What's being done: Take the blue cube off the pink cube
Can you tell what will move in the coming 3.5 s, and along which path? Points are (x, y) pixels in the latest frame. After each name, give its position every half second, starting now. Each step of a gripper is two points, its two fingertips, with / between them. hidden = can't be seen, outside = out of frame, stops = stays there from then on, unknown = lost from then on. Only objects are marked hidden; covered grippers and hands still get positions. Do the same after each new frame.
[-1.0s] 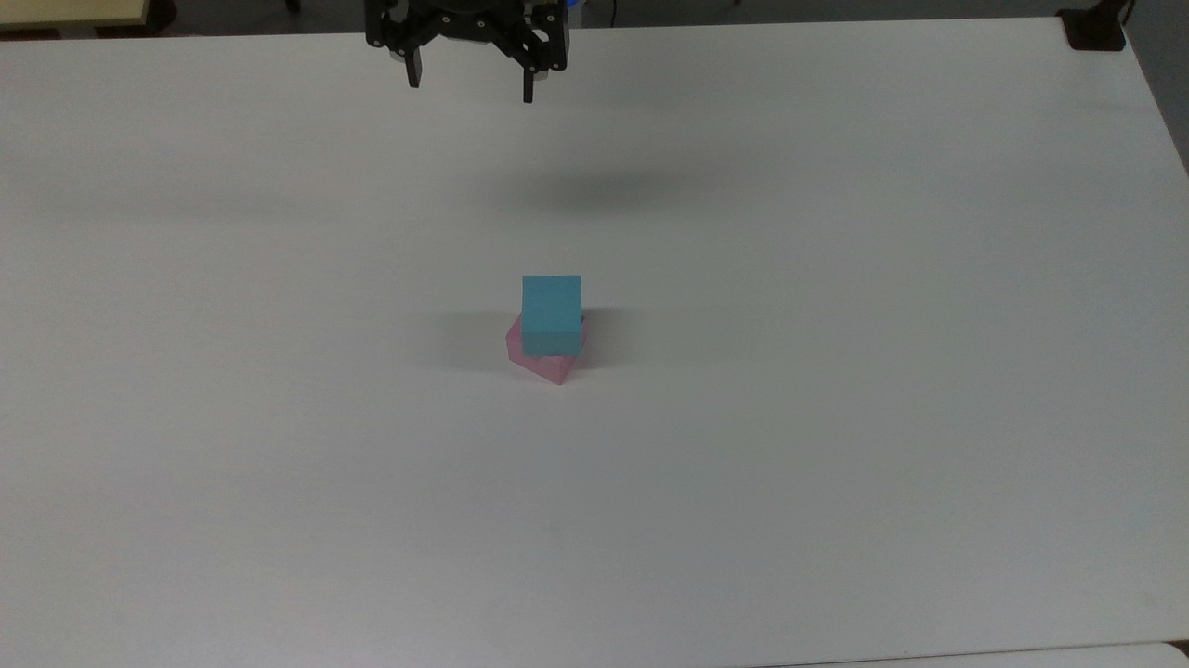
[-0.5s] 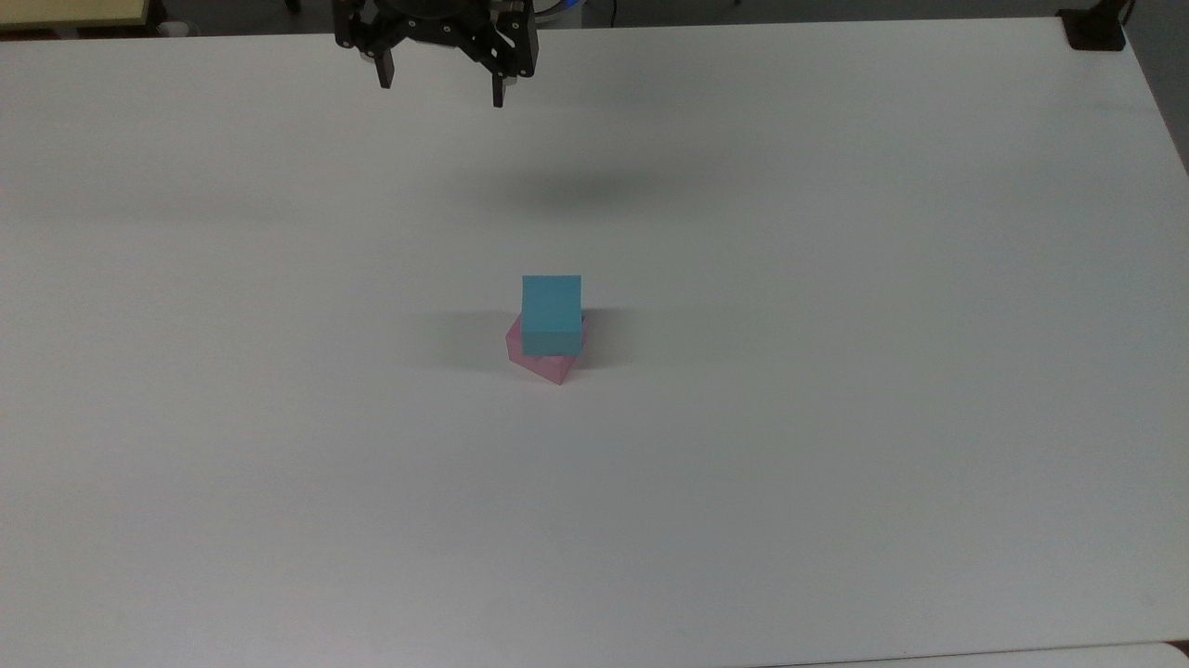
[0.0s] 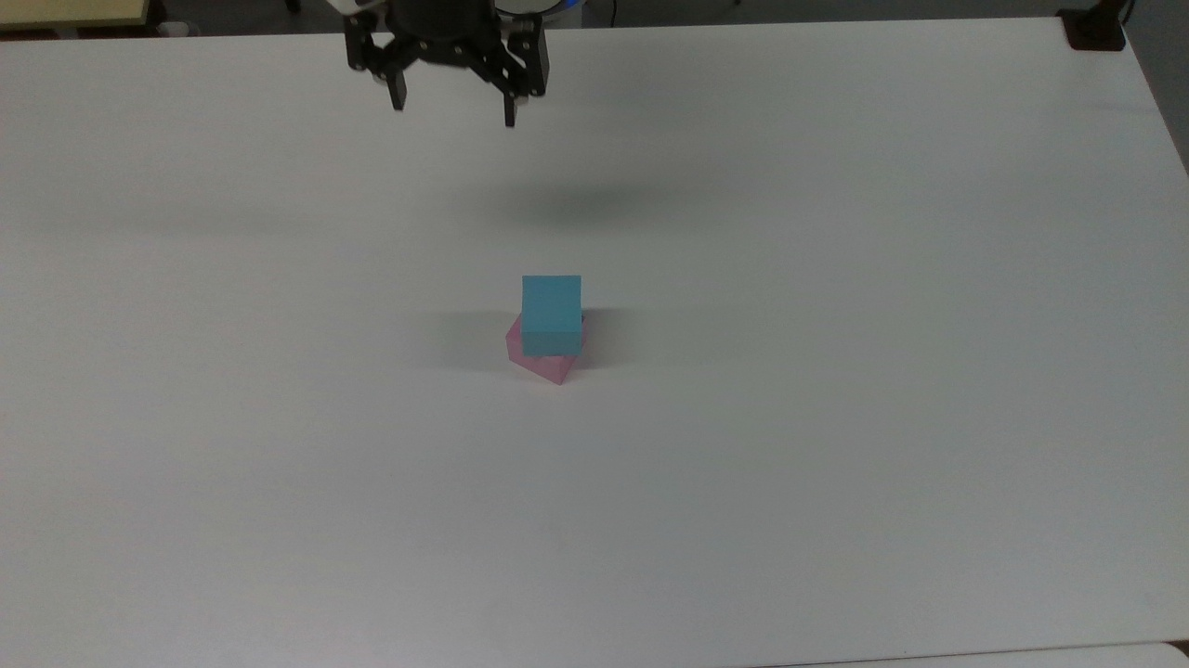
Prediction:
blue cube: (552, 315) (552, 315) (553, 316) (562, 317) (613, 313) (724, 301) stops
black robot gripper: (398, 109)/(509, 126) (461, 227)/(564, 235) (513, 294)/(604, 295) (529, 312)/(595, 312) (581, 307)/(643, 302) (697, 291)/(764, 287) (661, 267)/(751, 269) (609, 228)/(708, 236)

